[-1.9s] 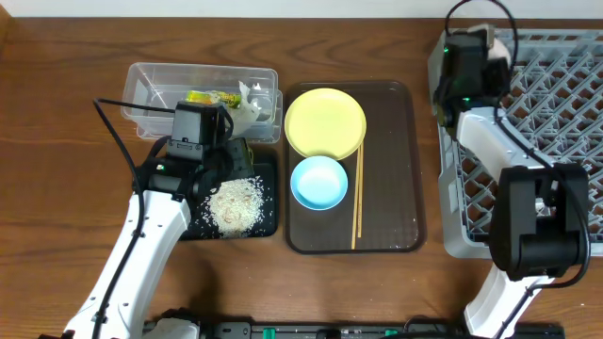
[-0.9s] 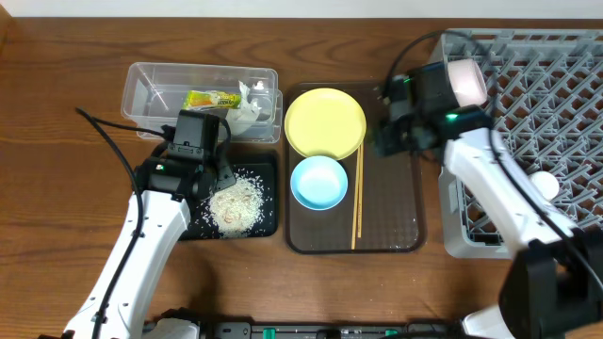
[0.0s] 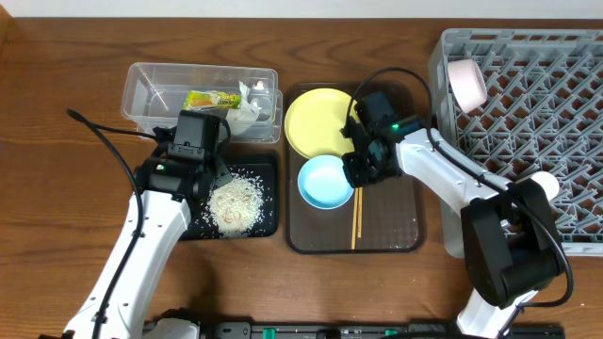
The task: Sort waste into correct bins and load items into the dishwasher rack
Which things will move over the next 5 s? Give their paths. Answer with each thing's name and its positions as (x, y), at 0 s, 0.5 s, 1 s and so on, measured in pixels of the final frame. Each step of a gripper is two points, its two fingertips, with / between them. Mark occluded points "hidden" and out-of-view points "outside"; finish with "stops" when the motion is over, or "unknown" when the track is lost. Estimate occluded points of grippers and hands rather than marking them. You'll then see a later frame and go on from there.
light blue bowl: (326, 182) (334, 183) (463, 30) (544, 44) (568, 56) (548, 65) (532, 71) (519, 75) (514, 77) stops
yellow plate: (325, 124) (325, 124) (324, 118) (324, 118) (324, 118) (324, 118) (324, 118) (324, 118) (324, 118) (325, 117) (387, 96)
right gripper: (348, 174)/(356, 172) (354, 175)/(362, 173) (479, 41)/(487, 43) (538, 51)/(546, 54) (554, 59)/(561, 63) (529, 66)/(545, 69) (479, 80)/(499, 82) (417, 99)/(436, 100) (368, 116)/(384, 116) (355, 120)/(364, 120) (416, 102)/(424, 102)

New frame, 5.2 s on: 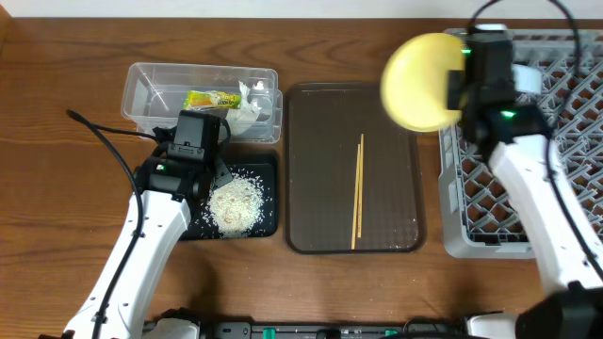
yellow plate: (428, 82) (514, 122) (512, 134) (507, 134) (508, 138) stops
wooden chopstick: (361, 186) (361, 186) (361, 186) (361, 186) (361, 186) (361, 186) (361, 186) (367, 187) (378, 188) (383, 189) (423, 163)
right gripper: (456, 90)/(464, 90) (524, 110)/(531, 110) (518, 120)/(528, 120) (477, 126)/(491, 125) (417, 137)/(437, 135) (383, 159)/(402, 158) (356, 183)/(371, 183) (362, 185)/(374, 185) (374, 186)/(383, 186) (380, 189)/(386, 189) (420, 166)/(426, 166)

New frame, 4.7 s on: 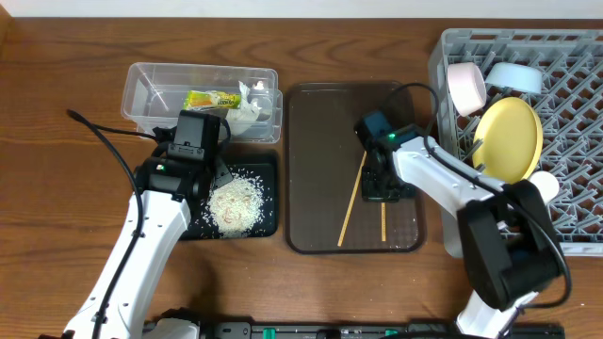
wooden chopstick: (383, 189) (449, 146) (463, 171) stops
wooden chopstick: (353, 196) (353, 196) (353, 196) (353, 196) (353, 196) (367, 190) (449, 141) (463, 171) (465, 180) stops
left gripper: (177, 169)/(227, 179) (177, 169)/(227, 179) (177, 169)/(227, 179) (177, 169)/(227, 179) (177, 169)/(227, 179) (177, 169)/(227, 179) (177, 169)/(227, 179) (178, 169)/(231, 176) (179, 169)/(234, 176) (171, 177)/(231, 183) (160, 199)/(222, 203)
right gripper: (381, 189)/(386, 189) (447, 150)/(452, 150) (460, 158)/(466, 158) (401, 167)/(412, 167) (349, 181)/(364, 181) (364, 179)/(370, 179) (447, 132)/(453, 132) (458, 142)/(467, 142) (455, 134)/(472, 135) (457, 143)/(489, 146) (461, 197)/(511, 201)

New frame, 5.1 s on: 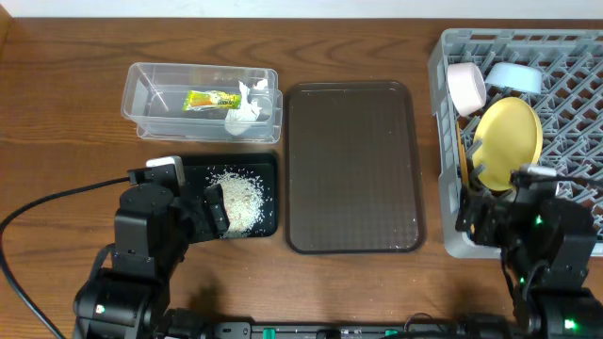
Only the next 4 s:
left gripper: (158, 203)/(220, 207) (158, 203)/(221, 207) (159, 203)/(222, 207) (159, 203)/(222, 207) (159, 203)/(222, 207) (159, 205)/(222, 209) (161, 202)/(224, 204) (164, 197)/(225, 197) (166, 194)/(226, 191)
right gripper: (462, 209)/(514, 213) (458, 235)/(516, 241) (456, 200)/(516, 201) (444, 190)/(504, 190) stops

